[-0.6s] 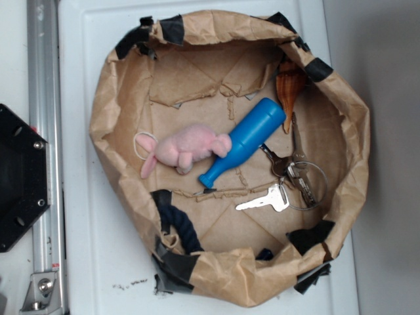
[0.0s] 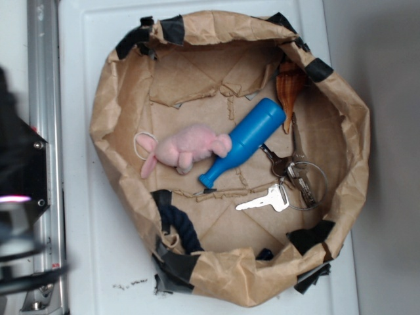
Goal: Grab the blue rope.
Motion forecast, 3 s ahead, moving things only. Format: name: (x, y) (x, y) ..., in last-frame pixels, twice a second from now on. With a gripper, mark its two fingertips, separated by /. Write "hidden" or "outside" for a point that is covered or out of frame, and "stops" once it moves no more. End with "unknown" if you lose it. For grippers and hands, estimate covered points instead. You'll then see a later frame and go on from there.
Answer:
black robot gripper: outside outside outside (220, 180)/(167, 180) (215, 189)/(167, 190) (210, 200)/(167, 203) (207, 207)/(167, 210)

